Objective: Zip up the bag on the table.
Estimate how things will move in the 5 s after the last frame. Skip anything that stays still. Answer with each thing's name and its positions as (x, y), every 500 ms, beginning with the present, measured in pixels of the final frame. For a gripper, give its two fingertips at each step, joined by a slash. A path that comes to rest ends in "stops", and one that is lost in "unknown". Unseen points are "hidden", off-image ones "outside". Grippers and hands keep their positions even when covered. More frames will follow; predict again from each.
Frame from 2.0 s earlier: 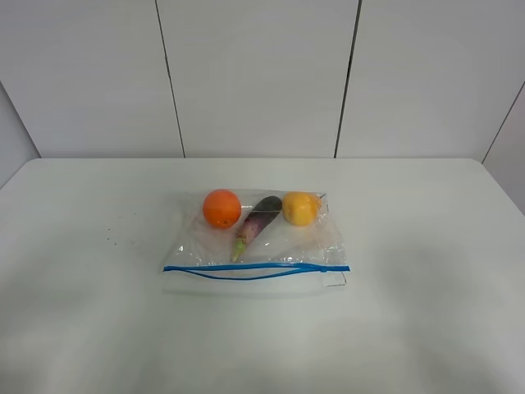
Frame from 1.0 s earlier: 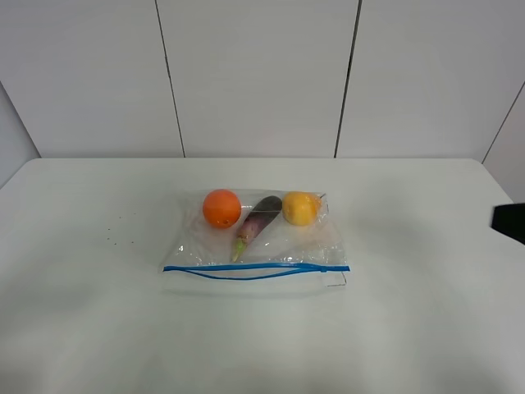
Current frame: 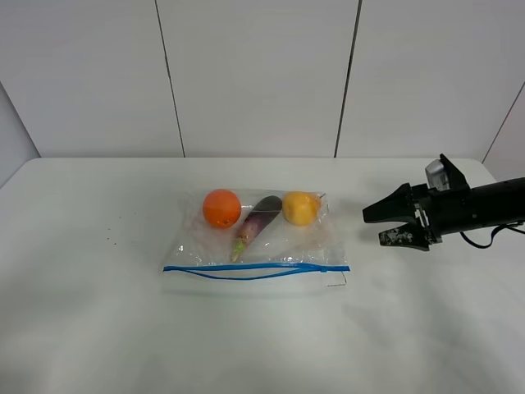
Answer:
clear zip bag with blue zipper: (257, 235) (257, 235) (257, 235) (257, 235) (257, 234) (256, 234) (256, 233) (255, 231) (255, 229) (254, 227) (253, 224)
right gripper: (363, 215)/(380, 239) (360, 230)/(377, 254) (338, 239)/(355, 260) (323, 245)/(340, 267) (317, 246)/(333, 267) (315, 244)/(330, 263) (313, 242)/(326, 258) (315, 245)/(323, 256) (316, 247)/(321, 255) (316, 246)/(321, 253) (316, 243)/(320, 249)

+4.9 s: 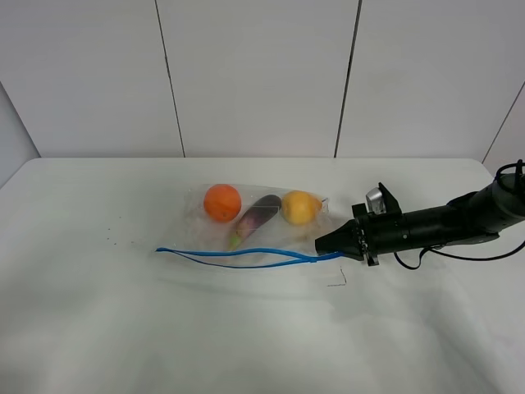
clear zip bag with blue zipper: (253, 226) (255, 218) (259, 214) stops
orange: (222, 203) (228, 203) (238, 206) (237, 207) hidden (237, 207) stops
yellow pear: (301, 208) (306, 211) (317, 223) (317, 223) hidden hidden hidden hidden hidden hidden hidden
left gripper: outside outside outside (56, 102)/(111, 154) (195, 148)/(224, 205) (301, 186)/(306, 239) (321, 202)/(319, 240) (320, 211)/(318, 239) (321, 215)/(318, 237) (320, 216)/(317, 233) (318, 221)/(317, 232)
right gripper: (316, 245)/(320, 252) (319, 228)/(322, 234) (323, 216)/(326, 222) (323, 216)/(326, 222) (323, 216)/(326, 222) (323, 215)/(326, 221) (323, 213)/(326, 219) stops

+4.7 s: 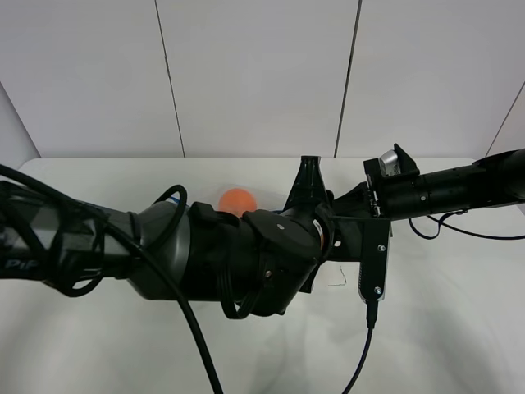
orange: (237, 207) (237, 207) (237, 207) (237, 207) (237, 207) (237, 207) (237, 207) hidden hidden hidden (245, 196)
left gripper: (319, 216)/(317, 232) (317, 223)/(317, 232) (315, 226)/(315, 229) (315, 226)/(315, 229) (316, 226)/(316, 230) (314, 225)/(314, 228) (300, 216)/(300, 220) (264, 202)/(264, 205) (241, 192)/(241, 196) (223, 186)/(223, 190) (209, 183)/(209, 186)

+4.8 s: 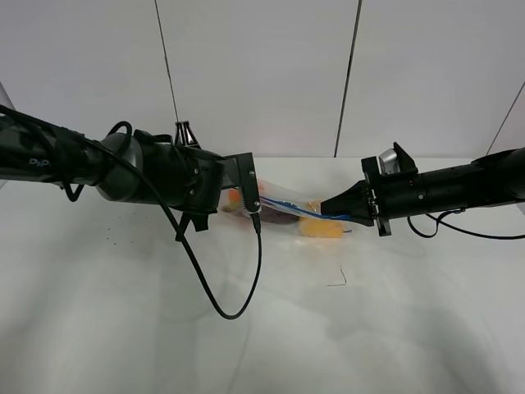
left gripper: (213, 183)/(213, 186) (205, 182)/(205, 186) (197, 181)/(197, 185) (189, 181)/(189, 184) (186, 173)/(195, 194) (123, 133)/(128, 160) (45, 115)/(54, 145) outside outside outside outside
right gripper: (321, 208)/(323, 214) (321, 209)/(323, 216) (321, 210)/(324, 217) (322, 212)/(324, 218) (322, 212)/(324, 218) (322, 214)/(325, 221) (323, 218)/(325, 224) stops

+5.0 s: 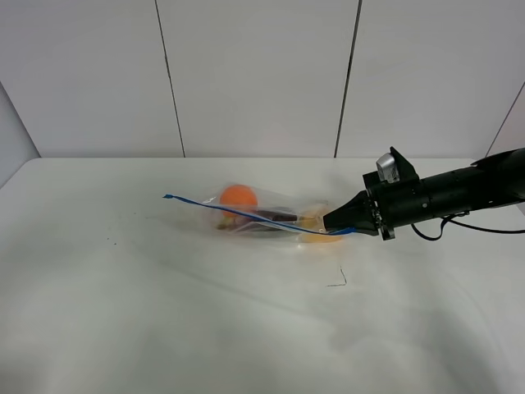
clear zip bag with blue zipper: (262, 214) (262, 214) (262, 214) (262, 214) (262, 214) (262, 214) (262, 214) (263, 221) (263, 234) (264, 248) (264, 254)
orange: (239, 202) (239, 202) (239, 202) (239, 202) (239, 202) (239, 202) (239, 202) (239, 205) (240, 210) (241, 215) (242, 217)
purple eggplant: (258, 221) (258, 221) (258, 221) (258, 221) (258, 221) (258, 221) (258, 221) (259, 223) (260, 230) (261, 237) (262, 240)
yellow pear: (320, 225) (320, 225) (320, 225) (320, 225) (320, 225) (320, 225) (320, 225) (320, 228) (319, 232) (319, 237) (318, 240)
right gripper: (324, 221)/(326, 227) (324, 221)/(326, 227) (324, 221)/(326, 227) (324, 220)/(326, 227) (323, 220)/(326, 226) (321, 215)/(328, 228) (316, 208)/(333, 233) (333, 206)/(351, 232) (384, 206)/(398, 225) (435, 207)/(444, 218) (476, 233)/(482, 243)

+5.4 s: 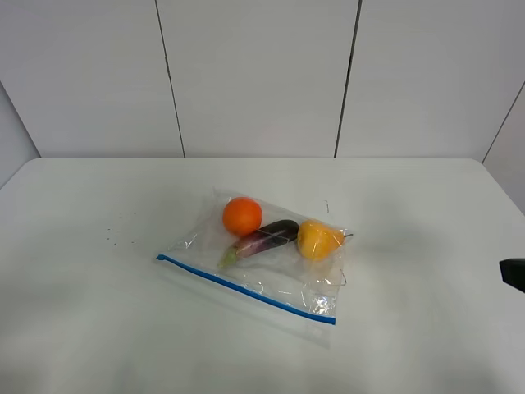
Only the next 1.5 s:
right gripper: (500, 266)/(505, 278) (510, 300)/(513, 314) (523, 305)/(523, 318) outside

